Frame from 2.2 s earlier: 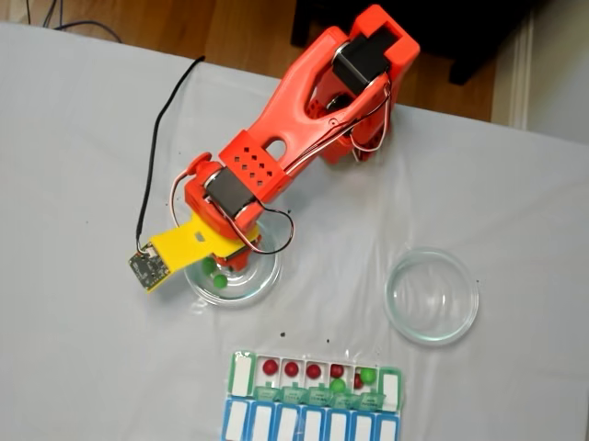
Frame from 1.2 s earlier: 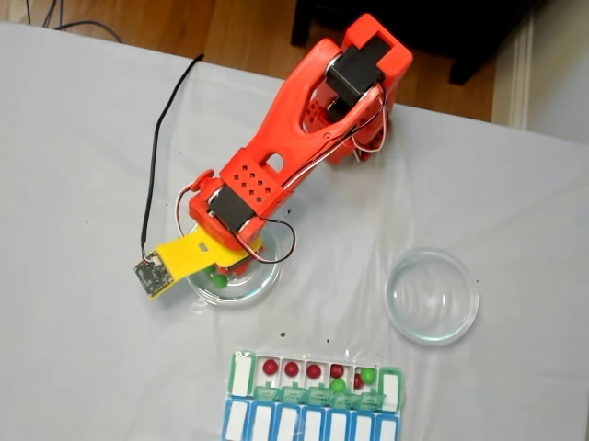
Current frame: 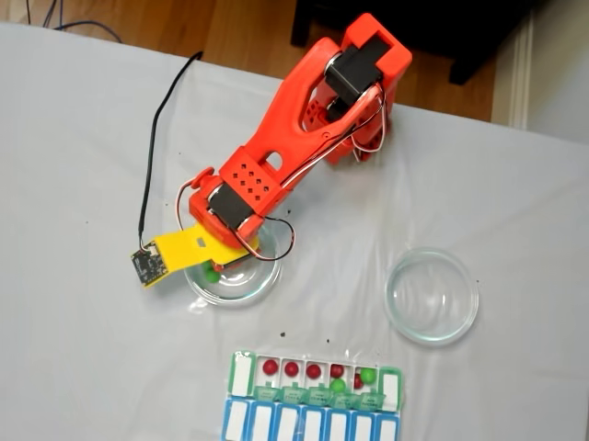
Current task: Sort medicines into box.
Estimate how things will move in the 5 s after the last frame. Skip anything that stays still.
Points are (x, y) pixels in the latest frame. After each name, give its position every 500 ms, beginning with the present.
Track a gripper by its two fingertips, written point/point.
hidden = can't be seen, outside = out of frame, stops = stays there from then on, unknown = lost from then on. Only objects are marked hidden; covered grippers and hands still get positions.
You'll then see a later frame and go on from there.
red robot gripper: (233, 262)/(229, 250) (230, 273)/(229, 260) (294, 360)/(294, 347) (317, 380)/(317, 367) (318, 386)/(318, 373) (316, 391)/(316, 372) (282, 344)/(282, 325) (226, 274)/(230, 257) (213, 266)/(225, 251) (207, 269)/(223, 255) (201, 272)/(221, 258)

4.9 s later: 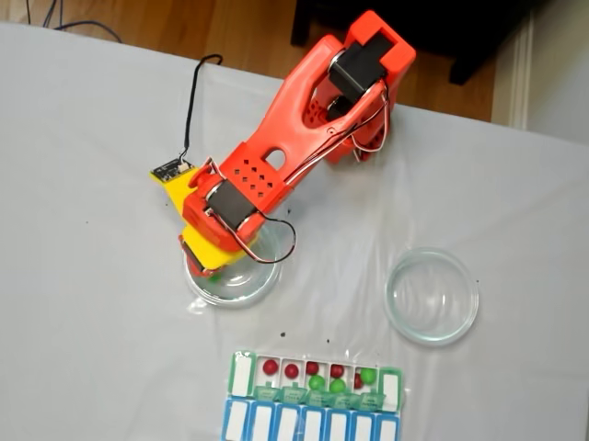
red robot gripper: (202, 271)/(221, 257) (199, 274)/(222, 260) (205, 280)/(226, 262) (214, 286)/(232, 265) (222, 292)/(237, 268) (228, 292)/(241, 268) (232, 291)/(244, 268) (237, 290)/(247, 267) (242, 283)/(248, 266) (243, 275)/(247, 262) (233, 273)/(238, 260)

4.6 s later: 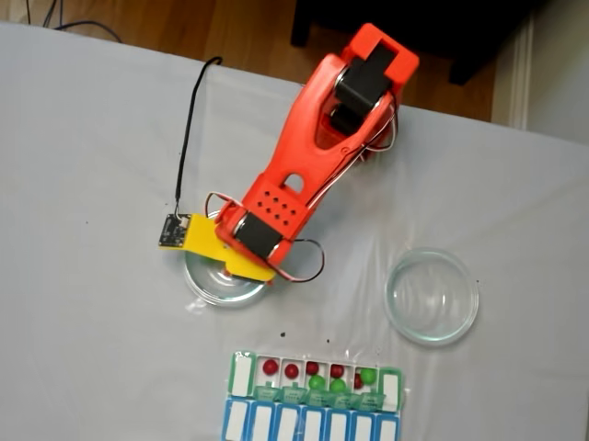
red robot gripper: (242, 272)/(247, 259) (229, 273)/(235, 260) (279, 308)/(281, 295) (295, 322)/(297, 309) (302, 339)/(304, 326) (297, 358)/(298, 345) (291, 373)/(293, 360) (290, 376)/(291, 363) (289, 386)/(290, 364) (287, 396)/(290, 364) (288, 396)/(290, 361)

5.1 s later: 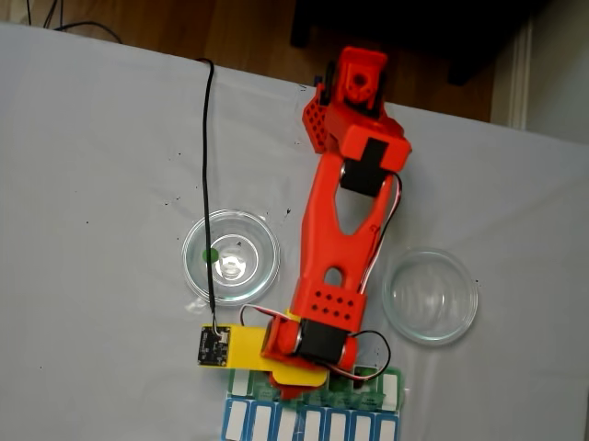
red robot gripper: (288, 396)/(290, 360) (289, 392)/(291, 356) (287, 351)/(289, 322) (286, 309)/(287, 288) (258, 255)/(261, 239) (230, 226)/(236, 212) (221, 239)/(228, 223) (216, 264)/(225, 245) (204, 269)/(217, 248) stops

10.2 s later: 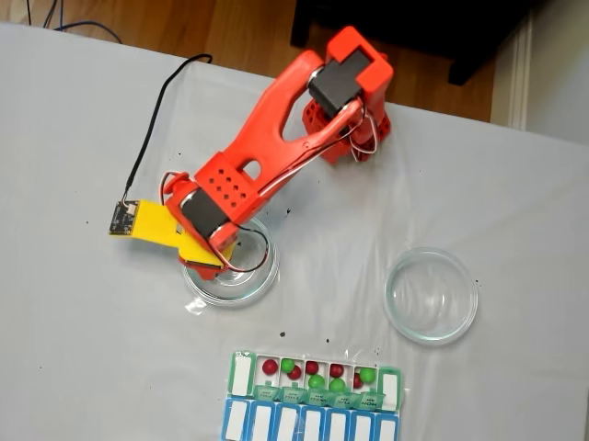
red robot gripper: (207, 278)/(213, 250) (207, 280)/(212, 251) (208, 280)/(210, 249) (214, 283)/(212, 251) (215, 289)/(214, 256) stops

